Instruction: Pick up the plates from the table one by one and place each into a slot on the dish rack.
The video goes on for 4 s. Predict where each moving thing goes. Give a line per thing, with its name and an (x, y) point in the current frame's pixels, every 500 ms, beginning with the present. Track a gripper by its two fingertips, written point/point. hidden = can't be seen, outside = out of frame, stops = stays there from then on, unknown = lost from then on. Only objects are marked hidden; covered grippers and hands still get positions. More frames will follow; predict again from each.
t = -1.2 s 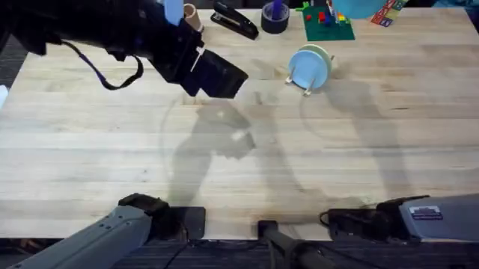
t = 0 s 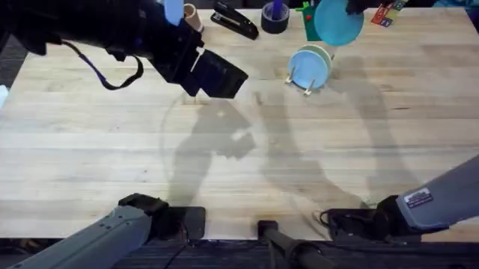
teal plate: (339, 21) (333, 32) (329, 41) (325, 49) (323, 48) (320, 51) (318, 55) stops
robot's right gripper: (351, 9)/(351, 9) (345, 23)/(345, 23) (339, 32)/(339, 32) (334, 40)/(334, 40) (331, 39)/(331, 39) (327, 45)/(327, 45) (326, 46)/(328, 44) (325, 46)/(329, 43) (346, 24)/(355, 18)

